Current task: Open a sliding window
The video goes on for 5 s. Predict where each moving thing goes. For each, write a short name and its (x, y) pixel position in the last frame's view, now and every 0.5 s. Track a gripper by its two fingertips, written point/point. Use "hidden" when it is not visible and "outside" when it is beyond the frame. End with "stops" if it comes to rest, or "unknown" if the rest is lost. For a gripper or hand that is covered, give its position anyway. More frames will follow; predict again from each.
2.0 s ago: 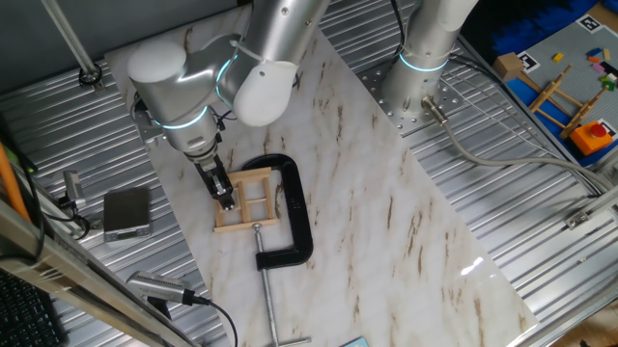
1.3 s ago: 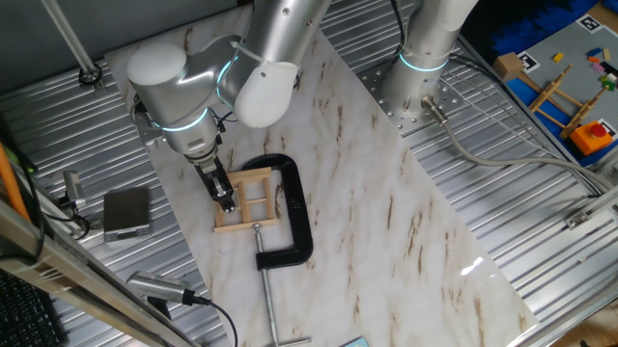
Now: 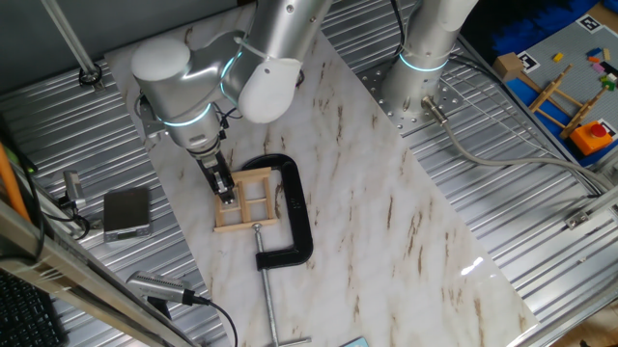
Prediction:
gripper: (231, 202)/(227, 190) (231, 202)/(227, 190) (231, 203)/(226, 191) (231, 203)/(226, 192) (231, 204)/(226, 193) (231, 208)/(226, 196) (231, 212)/(226, 200) stops

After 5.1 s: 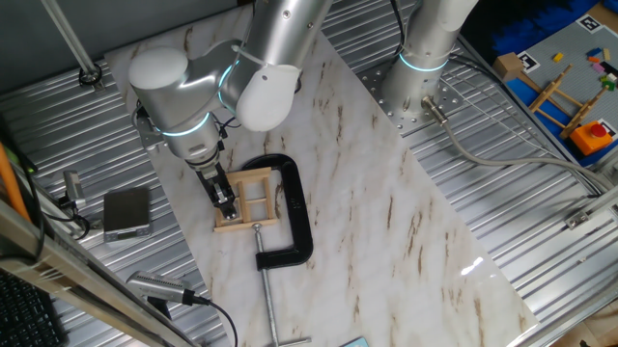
gripper: (232, 216)/(226, 202) (233, 220)/(226, 203) (232, 217)/(228, 205) (233, 212)/(228, 200) (235, 210)/(230, 198) (234, 215)/(229, 203) (235, 218)/(230, 206) (237, 210)/(230, 199) (235, 205)/(228, 194) stops

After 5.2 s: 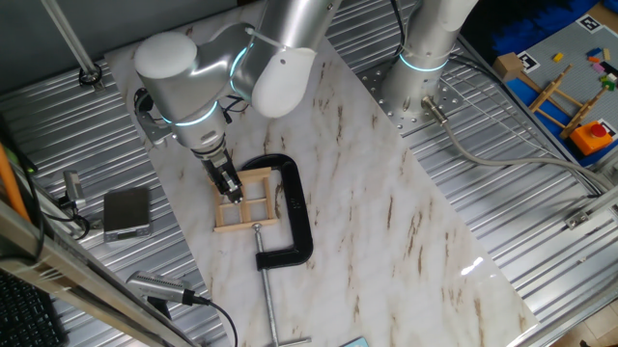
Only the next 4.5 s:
gripper: (237, 202)/(229, 191) (235, 200)/(230, 194) (233, 197)/(233, 197) (233, 197)/(233, 197) (233, 197)/(233, 197) (232, 195)/(232, 195) (226, 179)/(226, 179) (202, 163)/(202, 163) (188, 153)/(188, 153) (186, 150)/(186, 150)

